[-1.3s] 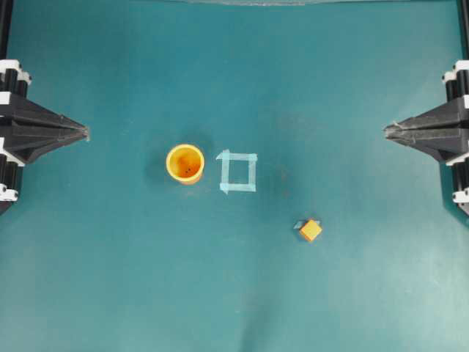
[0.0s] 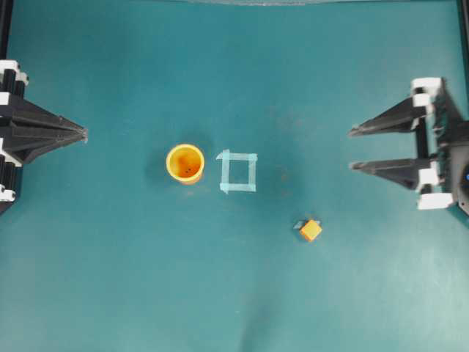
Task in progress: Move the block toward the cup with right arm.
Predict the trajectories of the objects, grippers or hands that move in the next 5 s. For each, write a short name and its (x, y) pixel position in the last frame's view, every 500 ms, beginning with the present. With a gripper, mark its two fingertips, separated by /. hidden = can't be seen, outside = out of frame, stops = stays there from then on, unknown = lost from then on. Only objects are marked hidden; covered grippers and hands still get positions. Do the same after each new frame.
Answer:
orange block: (311, 230) (311, 230) (311, 230) hidden hidden hidden hidden (274, 174) (218, 143) (177, 137) (169, 136)
robot's right gripper: (357, 180)/(352, 127) (310, 208)/(310, 166) (307, 223)/(317, 187) (306, 238)/(324, 206) (306, 249)/(326, 218) (306, 258)/(325, 229) (305, 245)/(319, 215) (266, 196)/(280, 162) (205, 171)/(218, 136) (165, 160)/(179, 123) (158, 160)/(171, 124)

